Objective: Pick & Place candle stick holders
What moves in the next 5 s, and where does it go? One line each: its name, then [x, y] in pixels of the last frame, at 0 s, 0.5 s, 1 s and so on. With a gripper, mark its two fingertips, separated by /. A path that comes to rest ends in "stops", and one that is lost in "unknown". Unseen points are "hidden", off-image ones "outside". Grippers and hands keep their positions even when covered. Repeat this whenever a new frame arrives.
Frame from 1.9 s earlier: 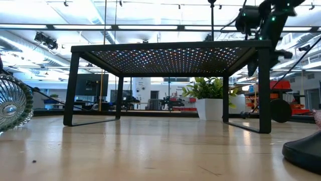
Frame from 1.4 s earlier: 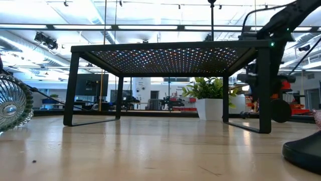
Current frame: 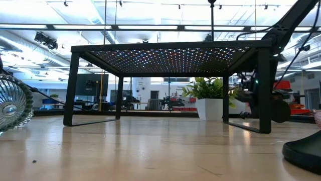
black candlestick holder: [268, 112] [268, 112] [262, 92] [261, 57] [252, 31] [252, 6] [254, 3] [253, 1] [250, 5] [243, 15] [234, 19]
robot's right gripper: [256, 119]/[261, 119] [258, 121]/[259, 121] [247, 96]/[247, 96] [239, 64]/[239, 64] [229, 32]/[229, 33] outside outside outside outside outside [201, 8]/[201, 8]

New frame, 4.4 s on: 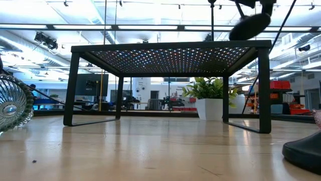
black candlestick holder: [244, 14] [236, 19] [227, 23] [218, 28] stops
robot's right gripper: outside [202, 7]/[202, 7] [196, 18]/[196, 18] [195, 16]/[195, 16] [194, 18]/[195, 19] [197, 17]/[201, 21] [206, 8]/[213, 15] outside/[233, 5] outside outside outside

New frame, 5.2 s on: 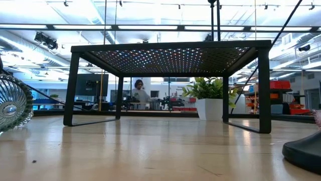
black candlestick holder: [308, 150] [308, 150] [308, 150] [308, 150] [312, 124] [290, 6] hidden hidden [232, 24] [231, 25] [229, 26]
robot's right gripper: outside outside outside outside/[288, 6] outside outside outside outside outside outside outside

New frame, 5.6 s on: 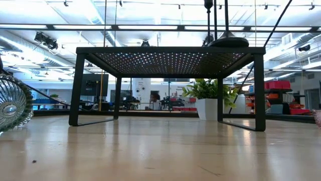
black candlestick holder: [227, 28] [225, 29] [224, 30] [224, 30] [225, 30] [225, 31] [230, 30] [240, 29] [241, 28] [232, 28] [229, 28]
robot's right gripper: outside outside [210, 4]/[210, 4] [210, 5]/[211, 5] [212, 5]/[215, 8] [210, 1]/[217, 8] outside outside outside outside outside

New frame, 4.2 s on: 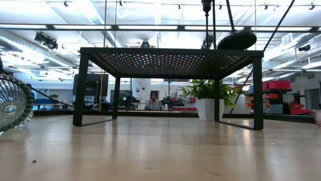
black candlestick holder: [234, 29] [231, 28] [226, 28] [225, 29] [226, 28] [220, 28] [217, 29] [223, 30] [229, 30] stops
robot's right gripper: outside outside outside [198, 3]/[199, 3] [195, 6]/[196, 6] [186, 10]/[187, 10] [187, 1]/[188, 1] outside [197, 1]/[199, 2] outside/[201, 1] outside

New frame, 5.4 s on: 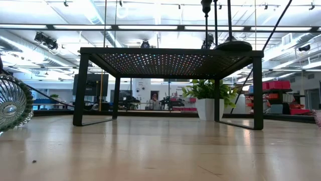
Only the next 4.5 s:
black candlestick holder: [231, 31] [231, 31] [231, 31] [231, 31] [231, 31] [231, 31] [230, 31] [226, 32] stops

